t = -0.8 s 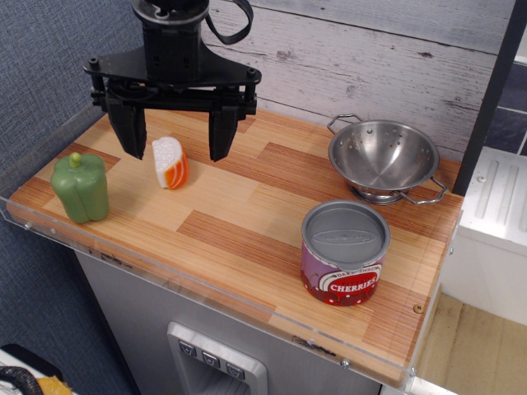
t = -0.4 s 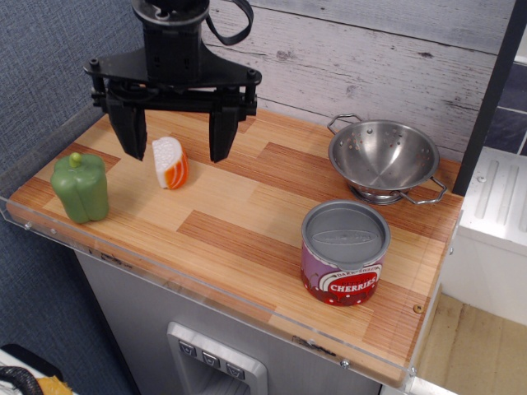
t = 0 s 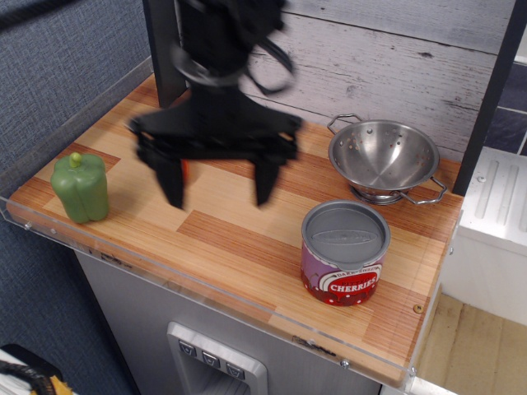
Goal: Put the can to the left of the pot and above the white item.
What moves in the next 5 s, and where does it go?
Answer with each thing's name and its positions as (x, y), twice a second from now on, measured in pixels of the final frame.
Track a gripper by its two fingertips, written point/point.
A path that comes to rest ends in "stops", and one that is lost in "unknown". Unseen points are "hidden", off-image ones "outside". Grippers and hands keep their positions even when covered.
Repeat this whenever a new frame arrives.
purple and red cherries can: (343, 253) (343, 253) (343, 253) (342, 253) (313, 224) (277, 201) (250, 180) (244, 166) (240, 150) (237, 134) (233, 120)
black robot gripper: (177, 207)/(263, 205) (285, 275)/(369, 263) (345, 318)/(424, 298) (333, 323)/(402, 297) (296, 281)/(361, 261) (256, 259)/(318, 243) (230, 239)/(289, 222) (231, 220)/(287, 205) (231, 198)/(285, 184) (230, 178)/(281, 164) (226, 163)/(277, 150)

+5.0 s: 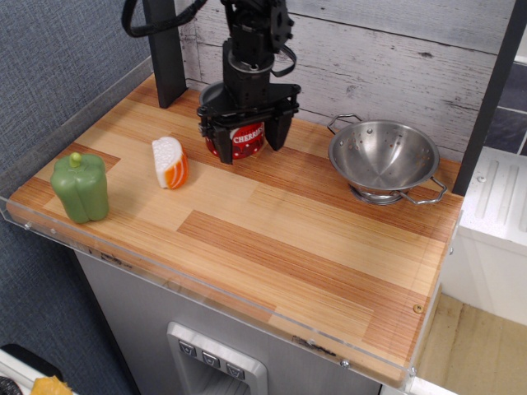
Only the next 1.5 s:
black robot gripper: (226, 163)/(277, 150) (220, 162)/(277, 153) (214, 161)/(278, 156) (207, 160)/(278, 160)

